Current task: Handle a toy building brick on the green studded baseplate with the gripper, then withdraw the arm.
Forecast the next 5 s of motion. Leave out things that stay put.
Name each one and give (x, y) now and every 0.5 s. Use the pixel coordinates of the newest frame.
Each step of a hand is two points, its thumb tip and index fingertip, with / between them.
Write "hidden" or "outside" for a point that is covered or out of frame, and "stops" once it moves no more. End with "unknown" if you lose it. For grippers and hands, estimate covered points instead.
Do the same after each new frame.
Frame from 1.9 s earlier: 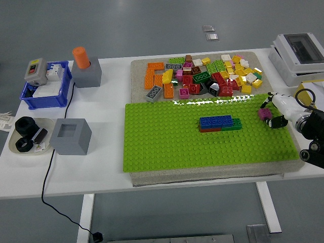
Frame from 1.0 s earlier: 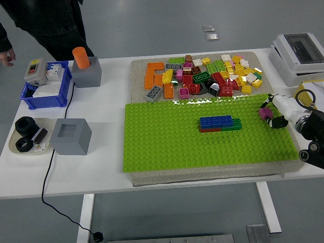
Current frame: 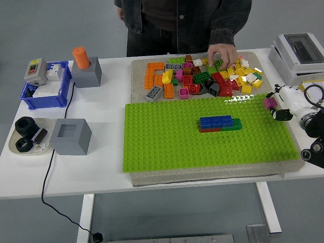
pink square toy brick: (270, 103) (256, 101) (249, 112) (242, 117) (237, 120) stops
red rectangular toy brick: (219, 79) (219, 70) (288, 73) hidden (270, 114) stops
white and black robot hand: (271, 108)/(267, 97) (257, 106)/(254, 94) (249, 118)/(247, 106) (243, 123)/(240, 110) (237, 126)/(234, 113) stops
human hand on the right: (211, 66)/(221, 70) (214, 64)/(226, 72) (281, 72)/(293, 77) (272, 107)/(279, 112) (281, 77)/(287, 80) (152, 39)/(155, 40) outside outside outside outside outside
human hand on the left: (123, 18)/(124, 21) (133, 19)/(135, 22) (146, 23)/(145, 27) (145, 13)/(146, 18) (134, 12)/(136, 17) (78, 4)/(74, 7) (17, 44)/(14, 48) outside outside outside outside

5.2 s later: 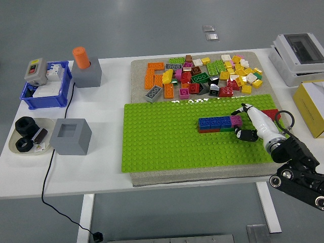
white and black robot hand: (235, 127)/(232, 114) (235, 127)/(232, 114) (236, 128)/(236, 107) (244, 124)/(243, 102) (238, 125)/(239, 107) (232, 127)/(236, 114) (231, 130)/(235, 119) (231, 131)/(235, 119) (235, 125)/(239, 114) (257, 110)/(263, 95) (291, 100)/(299, 73)

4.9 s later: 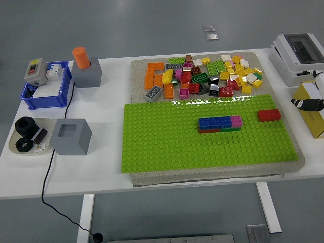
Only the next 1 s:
white and black robot hand: (292, 101)/(297, 75) (291, 95)/(306, 64) (286, 95)/(300, 63)

